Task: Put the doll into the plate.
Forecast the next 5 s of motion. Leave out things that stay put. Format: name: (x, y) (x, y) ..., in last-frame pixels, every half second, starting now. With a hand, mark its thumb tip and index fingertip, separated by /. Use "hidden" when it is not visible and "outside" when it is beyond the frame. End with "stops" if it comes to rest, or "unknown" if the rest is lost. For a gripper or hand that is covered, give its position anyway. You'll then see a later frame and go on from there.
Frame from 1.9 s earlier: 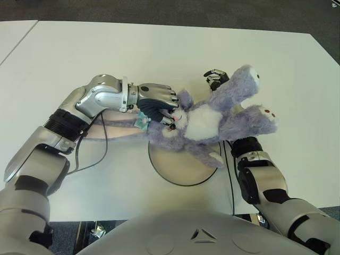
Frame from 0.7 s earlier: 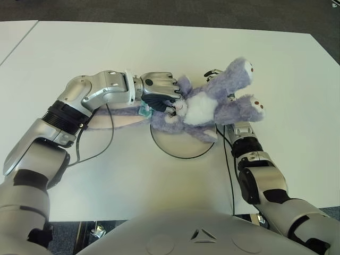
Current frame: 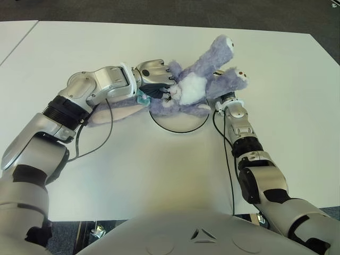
purple plush rabbit doll: (184, 90) (182, 87) (180, 83) (179, 79) (181, 74) (184, 69) (186, 66) (185, 71) (185, 76) (185, 80) (184, 84)
black-rimmed white plate: (179, 107) (178, 103) (177, 100) stops
left robot hand: (169, 97)/(173, 86) (168, 94)/(170, 82) (166, 91)/(167, 79) (165, 87)/(164, 76) (167, 84)/(163, 71) (168, 80)/(163, 67) (169, 78)/(162, 64) (169, 81)/(164, 68) (169, 84)/(165, 72) (170, 88)/(166, 76) (170, 92)/(167, 81)

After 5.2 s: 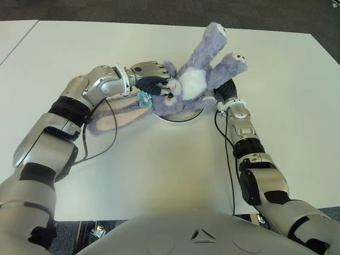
purple plush rabbit doll: (184, 86) (189, 92) (194, 100) stops
black-rimmed white plate: (177, 98) (180, 103) (184, 109) stops
left robot hand: (170, 94)/(167, 82) (169, 98)/(173, 84) (168, 104)/(181, 87) (168, 98)/(185, 82) (170, 88)/(187, 76) (171, 84)/(188, 72) (168, 74)/(187, 60) (147, 40)/(162, 19) (120, 23)/(134, 7) (93, 12)/(106, 4) (96, 33)/(91, 28)

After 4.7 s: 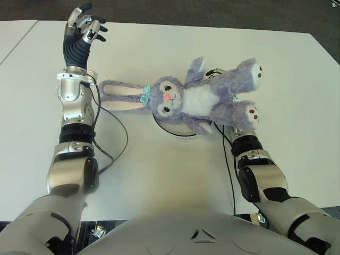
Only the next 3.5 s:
left robot hand: (97, 22)/(91, 5) (95, 44)/(93, 42) (97, 63)/(103, 56) (104, 69)/(110, 63) (110, 70)/(116, 64) (114, 69)/(120, 63) (117, 70)/(123, 64) (119, 71)/(126, 66)
right robot hand: (210, 78)/(206, 74) (214, 78)/(210, 75) (221, 80)/(216, 75) (228, 81)/(223, 76) (230, 84)/(226, 78) (232, 86)/(229, 79) (235, 89)/(231, 81) (237, 92)/(233, 83)

